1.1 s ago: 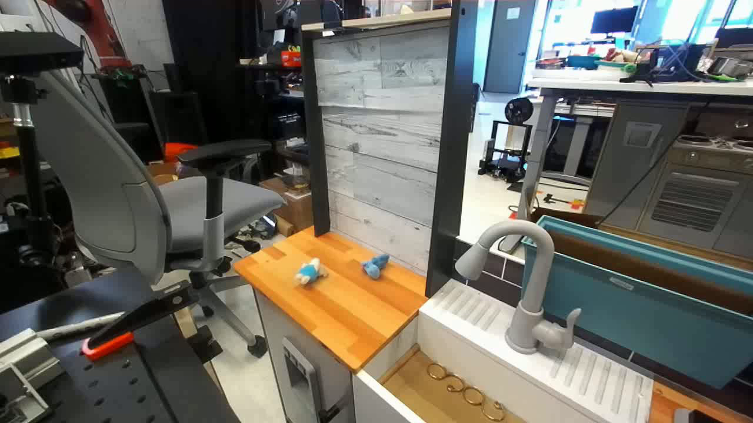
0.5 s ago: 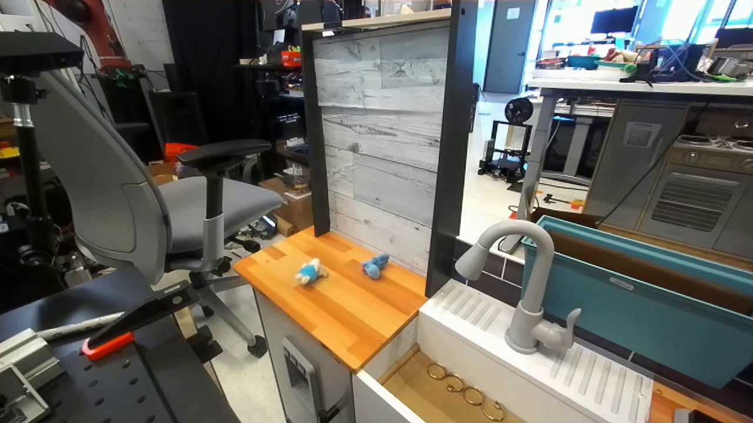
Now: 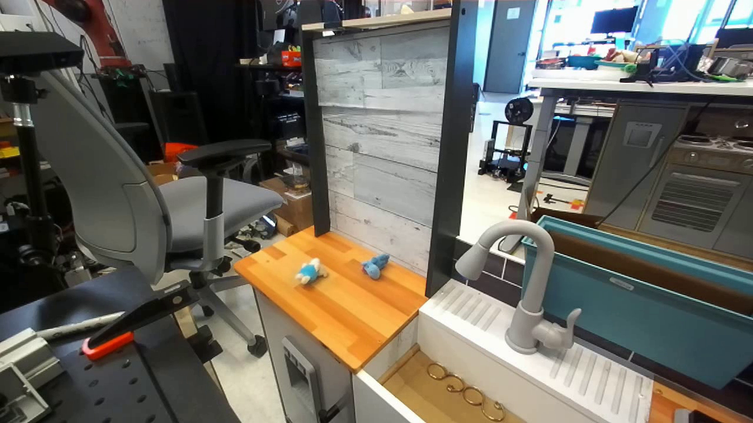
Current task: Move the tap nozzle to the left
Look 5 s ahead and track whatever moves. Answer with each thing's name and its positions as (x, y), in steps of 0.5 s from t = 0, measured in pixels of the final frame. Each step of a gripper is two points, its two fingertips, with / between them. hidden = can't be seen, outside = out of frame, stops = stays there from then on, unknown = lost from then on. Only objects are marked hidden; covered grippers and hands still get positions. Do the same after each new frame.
gripper: outside outside (403, 95)/(365, 103) (444, 219)/(408, 193) (467, 266)/(433, 235) (466, 268)/(438, 242) (477, 270)/(450, 246) (491, 277)/(463, 254) (501, 287)/(472, 264) (531, 301)/(497, 275) (561, 308)/(520, 278)

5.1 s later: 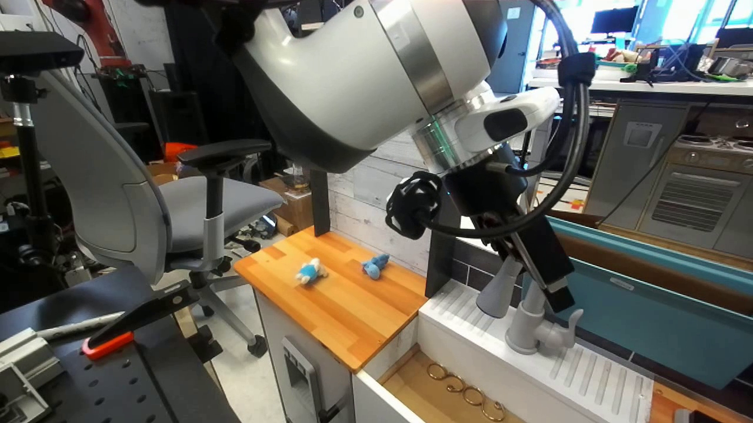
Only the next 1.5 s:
gripper: (563, 306)/(522, 276) (567, 309)/(523, 275) (562, 307)/(518, 270) (546, 303)/(485, 262)

